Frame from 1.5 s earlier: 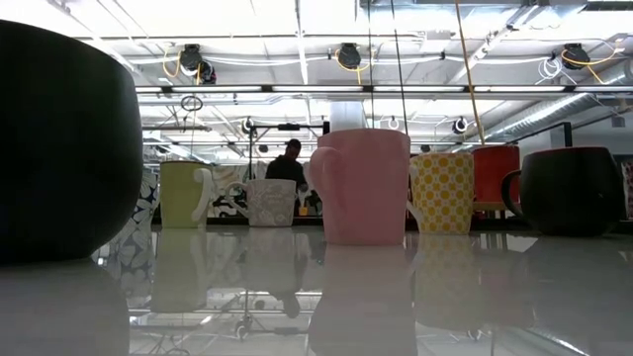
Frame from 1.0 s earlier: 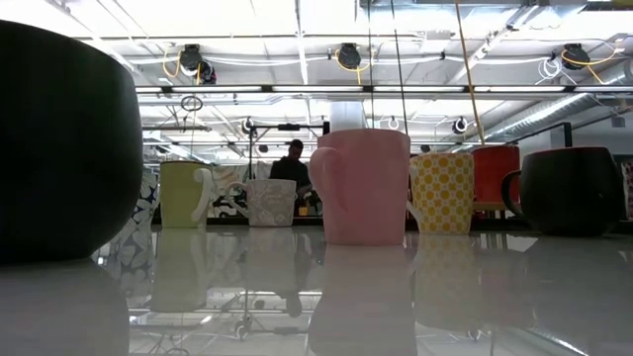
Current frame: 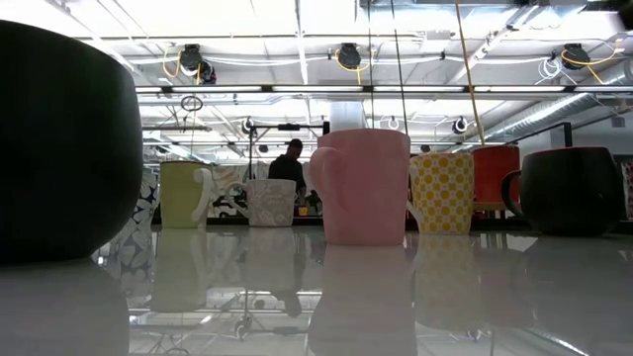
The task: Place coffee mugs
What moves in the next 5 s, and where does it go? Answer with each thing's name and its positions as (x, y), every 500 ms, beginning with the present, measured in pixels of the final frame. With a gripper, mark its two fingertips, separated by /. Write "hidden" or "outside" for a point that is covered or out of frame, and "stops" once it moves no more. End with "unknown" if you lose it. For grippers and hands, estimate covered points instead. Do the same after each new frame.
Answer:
robot's left gripper: outside outside outside outside outside outside outside (269, 3)/outside (303, 3)/outside (305, 1)/outside outside
robot's right gripper: outside outside outside outside outside outside (390, 21)/(390, 21) (400, 46)/(400, 46) (511, 78)/(512, 80) (531, 96)/(549, 106) (423, 83)/(443, 105)

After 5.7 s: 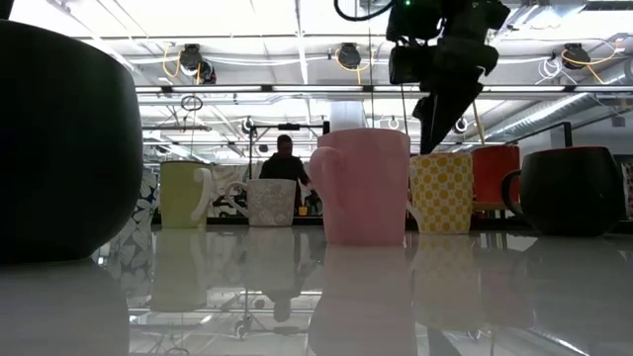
yellow patterned mug: (440, 194) (440, 194) (457, 190) (453, 152) (459, 131) (485, 142) (507, 154) (522, 161) (526, 164) (529, 167) (532, 169)
robot's left gripper: outside outside (283, 8)/outside (284, 8)/outside (284, 8)/outside (284, 6)/outside (292, 1)/outside (292, 3)/outside (291, 9)/outside (289, 17)/(293, 5) (291, 25)/(296, 15)
robot's right gripper: (433, 137)/(424, 150) (441, 145)/(430, 155) (470, 170)/(464, 175) (443, 122)/(443, 122) (459, 114)/(460, 114) (494, 131)/(494, 131) (502, 143)/(502, 143) (530, 153)/(530, 153) (535, 154)/(536, 153) (534, 156)/(535, 156) (532, 158)/(535, 156)

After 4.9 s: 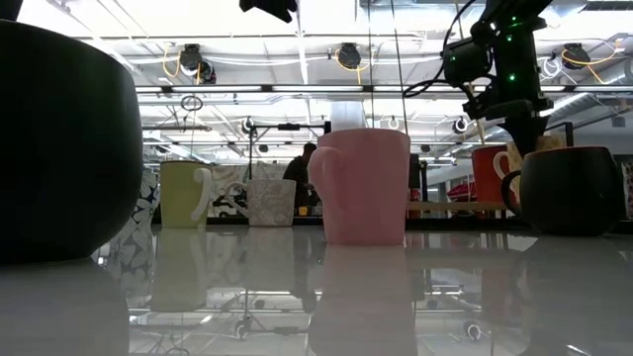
robot's left gripper: (291, 23)/(296, 13) (289, 29)/(294, 20) (290, 28)/(296, 18) (292, 24)/(298, 13) (275, 64)/(282, 57) (274, 84)/(282, 81) (264, 146)/(271, 144) (268, 172)/(277, 173) (282, 173)/(286, 174) (276, 176)/(288, 178) (270, 194)/(277, 196)
robot's right gripper: (532, 158)/(535, 156) (531, 157)/(533, 155) (519, 157)/(520, 154) (498, 143)/(500, 141) (437, 118)/(443, 121) (384, 59)/(390, 69) (376, 31)/(383, 43) (369, 13)/(376, 25) outside/(370, 4) outside outside

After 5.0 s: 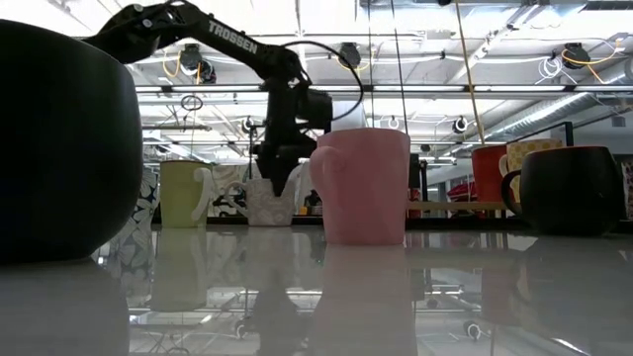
white mug with grey pattern: (266, 203) (258, 151) (306, 81) (351, 33) (358, 47) (350, 47) (353, 50) (360, 48) (364, 53) (381, 51) (397, 134)
robot's left gripper: (270, 194)/(277, 196) (268, 143)/(269, 144) (293, 67)/(292, 68) (342, 33)/(341, 35) (352, 55)/(351, 57) (349, 53)/(349, 55) (348, 59)/(347, 62) (352, 54)/(350, 57) (356, 50)/(354, 53) (374, 35)/(374, 43) (369, 4)/(386, 13)
robot's right gripper: outside outside outside outside outside outside outside/(368, 8) (359, 7)/(368, 20) (374, 26)/(376, 30) (380, 35)/(380, 35) (395, 51)/(395, 51)

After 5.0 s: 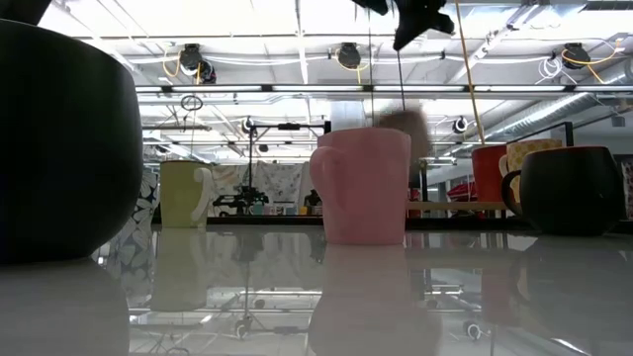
white mug with grey pattern: (398, 141) (384, 194) hidden (384, 201) hidden hidden hidden hidden (394, 172) (420, 191) (492, 172)
robot's left gripper: (367, 4)/(384, 12) (333, 4)/(352, 7) (299, 20)/(318, 23) (300, 25)/(319, 26) (298, 28)/(316, 29) (291, 35)/(310, 33) stops
robot's right gripper: (396, 52)/(396, 52) (398, 70)/(398, 70) (388, 68)/(388, 68) (388, 68)/(388, 68) (399, 97)/(399, 97) (374, 116)/(383, 122) (362, 124)/(389, 142) (354, 156)/(381, 169) (366, 132)/(392, 149) (384, 89)/(411, 109) (394, 76)/(425, 101)

